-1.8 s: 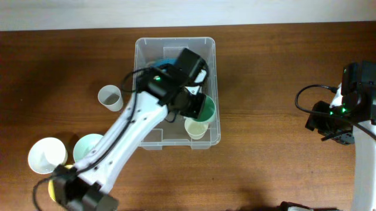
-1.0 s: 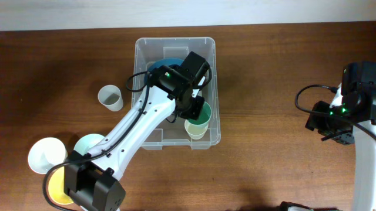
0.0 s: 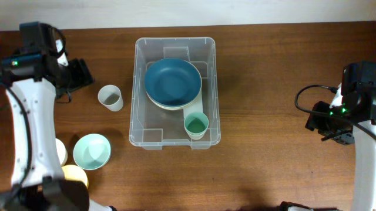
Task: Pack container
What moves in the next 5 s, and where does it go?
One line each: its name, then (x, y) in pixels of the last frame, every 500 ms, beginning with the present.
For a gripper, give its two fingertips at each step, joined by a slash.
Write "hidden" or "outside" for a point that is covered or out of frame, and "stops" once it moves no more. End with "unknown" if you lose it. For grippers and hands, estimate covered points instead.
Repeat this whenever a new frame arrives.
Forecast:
grey cup: (110, 98) (111, 98) (110, 96) (154, 76) (198, 103) (202, 115) (198, 120) stops
robot's left gripper: (69, 90)/(91, 80) (95, 108)/(110, 100) (102, 105)/(102, 105) (134, 68)/(134, 68) (195, 105)/(195, 106) (189, 113)/(189, 113) (180, 111)/(193, 115) (146, 99)/(160, 100) (30, 130)/(53, 111) (49, 145)/(65, 127) (53, 148)/(67, 134)

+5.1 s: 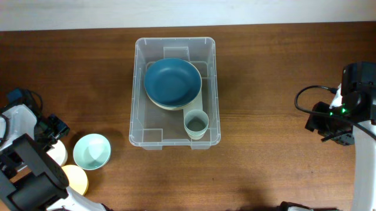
small white bowl: (48, 155) (46, 149) (44, 143) (77, 121) (126, 98) (147, 111) (157, 120) (159, 125) stops
robot's left gripper: (53, 147)/(65, 135) (56, 148)/(67, 138) (61, 139)/(61, 139) (70, 99)/(70, 99) (158, 100)/(158, 100) (171, 116)/(171, 116) (172, 120)/(173, 120) (164, 118)/(172, 118) (80, 104)/(104, 96) (90, 141)/(110, 130) (101, 149)/(114, 142)

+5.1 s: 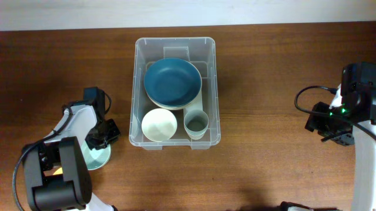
small mint bowl: (92, 151) (82, 124) (120, 104) (144, 115) (159, 123) stops
small yellow bowl: (68, 185) (68, 185) (68, 185) (68, 185) (68, 185) hidden (68, 185) (68, 185) (68, 185) (69, 180) (71, 171)
robot's left gripper: (105, 146)/(110, 143) (99, 118)/(99, 118) (142, 98)/(142, 98) (170, 114)/(170, 114) (161, 117)/(180, 119) (82, 103)/(115, 87) (57, 152)/(74, 122) (74, 179)/(86, 150) (75, 185)/(87, 157) (81, 173)/(83, 170) (83, 167)/(83, 167)

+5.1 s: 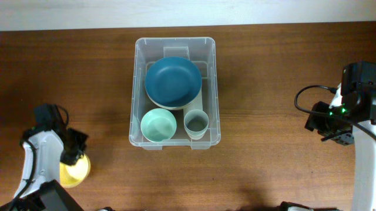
small yellow bowl: (72, 169) (107, 103) (127, 111) (147, 119) (158, 124) stops
robot's left gripper: (81, 155)/(81, 155) (125, 93)/(125, 93) (166, 112)/(166, 112) (170, 120)/(170, 120) (163, 118)/(177, 122) (140, 97)/(157, 99) (83, 95)/(103, 86) (87, 97)/(106, 89) (88, 98)/(107, 90) (84, 94)/(109, 83) (71, 87)/(102, 74)
robot's right gripper: (309, 125)/(328, 134) (309, 125)/(328, 133) (309, 125)/(328, 133) (309, 125)/(328, 133) (309, 125)/(328, 133) (299, 113)/(314, 117) (256, 73)/(256, 73) (223, 71)/(223, 71) (214, 64)/(215, 64) (215, 62)/(226, 59) (253, 57)/(273, 57)

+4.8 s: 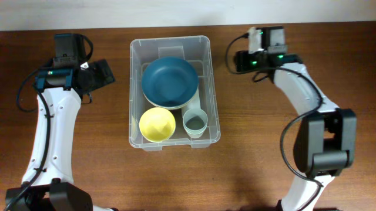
robot's left gripper: (75, 86)/(105, 74) (74, 88)/(106, 77) (53, 95)/(91, 81) (54, 153)/(93, 138) (58, 161)/(96, 147) (65, 178)/(102, 163) (65, 178)/(102, 164) (65, 178)/(102, 164) (65, 178)/(102, 164) (65, 178)/(102, 164) (63, 172)/(100, 158)
robot's right gripper: (238, 59)/(255, 57) (285, 55)/(308, 58) (316, 82)/(343, 91) (311, 141)/(348, 154) (309, 149)/(346, 163) (308, 143)/(345, 155) (281, 125)/(314, 126) (268, 124)/(302, 122) (262, 130)/(294, 127) stops

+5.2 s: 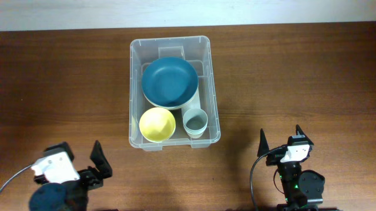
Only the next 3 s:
robot's left gripper: (60, 155)/(98, 143) (78, 136)/(114, 131) (90, 133)/(124, 134) stops

